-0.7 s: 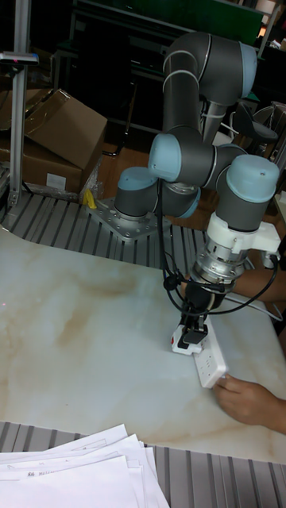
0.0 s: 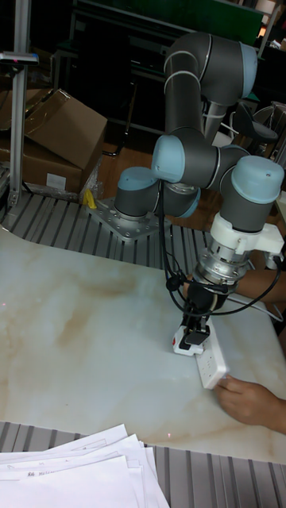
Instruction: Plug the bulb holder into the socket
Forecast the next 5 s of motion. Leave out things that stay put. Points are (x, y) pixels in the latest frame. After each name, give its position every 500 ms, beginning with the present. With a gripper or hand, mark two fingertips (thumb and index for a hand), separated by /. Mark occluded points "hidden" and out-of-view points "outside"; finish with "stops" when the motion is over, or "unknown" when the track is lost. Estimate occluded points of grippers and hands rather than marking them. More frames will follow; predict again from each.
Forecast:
white bulb holder with red switch: (186, 343) (188, 344) (190, 345) (189, 345) (188, 345) (202, 340) (205, 343) (207, 345) (162, 344) stops
white power strip: (206, 342) (207, 343) (208, 343) (207, 343) (206, 342) (208, 342) (207, 346) (206, 349) (184, 346) stops
black two-finger gripper: (184, 349)/(185, 346) (187, 351)/(188, 348) (188, 353)/(189, 349) (186, 350)/(187, 347) (183, 347)/(184, 344) (142, 318)/(143, 316) (136, 305)/(138, 304) (129, 291)/(132, 292) (138, 285)/(141, 286) stops
hand on the left: (205, 302)/(188, 300) (206, 303)/(189, 300) (206, 303)/(189, 301) (206, 303)/(188, 301) (206, 302)/(187, 301) (209, 303)/(189, 302) (208, 306)/(188, 304) (206, 308)/(188, 306) (192, 297)/(184, 304) stops
hand on the right: (227, 376)/(218, 382) (228, 377)/(219, 383) (229, 378)/(220, 383) (228, 377)/(219, 383) (227, 377)/(218, 382) (233, 381)/(221, 387) (233, 385)/(221, 390) (234, 389)/(222, 392) (258, 391)/(242, 395) outside outside

